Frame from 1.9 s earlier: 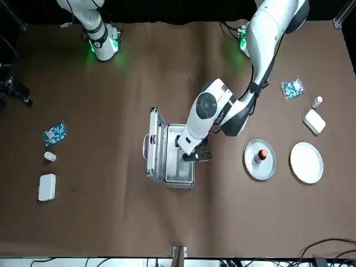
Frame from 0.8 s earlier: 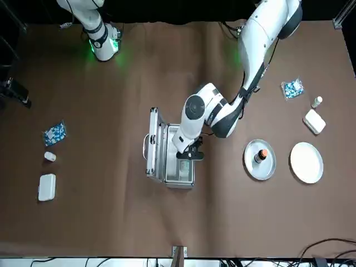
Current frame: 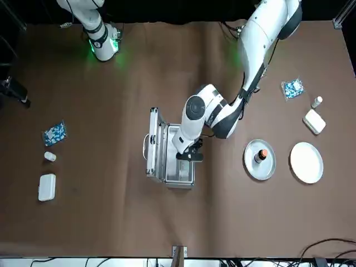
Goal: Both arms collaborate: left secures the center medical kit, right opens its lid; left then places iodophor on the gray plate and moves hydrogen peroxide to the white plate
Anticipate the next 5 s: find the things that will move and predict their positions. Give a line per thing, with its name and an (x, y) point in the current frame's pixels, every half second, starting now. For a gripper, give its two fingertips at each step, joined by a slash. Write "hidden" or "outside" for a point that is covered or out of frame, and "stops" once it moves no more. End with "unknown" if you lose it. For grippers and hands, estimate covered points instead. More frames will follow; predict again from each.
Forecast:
white bottle with green label: (185, 164) (185, 164) (185, 164) (185, 164) (185, 164) (185, 164) (185, 162) hidden (196, 149) (207, 144) (223, 141)
right gripper: (180, 151)/(185, 162) (180, 151)/(184, 162) (181, 153)/(184, 162) (183, 155)/(185, 162) (183, 156)/(185, 162) (183, 156)/(185, 161) (183, 151)/(186, 157) (187, 142)/(189, 148) (195, 136)/(197, 143) (205, 131)/(207, 137) (221, 129)/(222, 136)

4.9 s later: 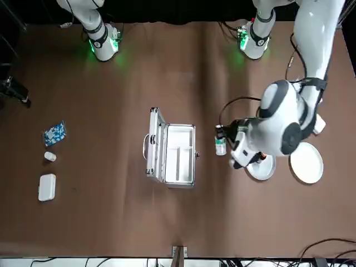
white bottle with green label: (220, 141) (244, 141) (270, 143) (288, 146) (294, 146) (300, 147) (306, 148) (309, 152) stops
right gripper: (217, 129)/(219, 136) (242, 130)/(243, 137) (268, 131)/(268, 138) (289, 134)/(289, 141) (297, 135)/(296, 143) (304, 136)/(303, 145) (311, 139)/(309, 149) (313, 143)/(313, 153) (314, 144)/(315, 154) (312, 144)/(313, 154) (311, 145)/(312, 154)

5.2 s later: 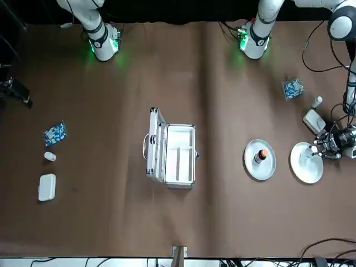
right gripper: (310, 145)/(312, 155) (309, 146)/(312, 155) (311, 144)/(317, 161) (309, 143)/(315, 164) (304, 144)/(305, 166) (297, 142)/(293, 163) (289, 140)/(278, 158) (293, 134)/(278, 149) (300, 127)/(284, 138) (309, 123)/(288, 129) (319, 121)/(295, 125)

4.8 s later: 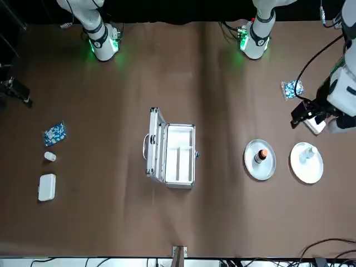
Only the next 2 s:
right gripper: (317, 122)/(293, 127) (323, 119)/(298, 123) (327, 107)/(301, 110) (334, 102)/(307, 106) (332, 100)/(306, 105)

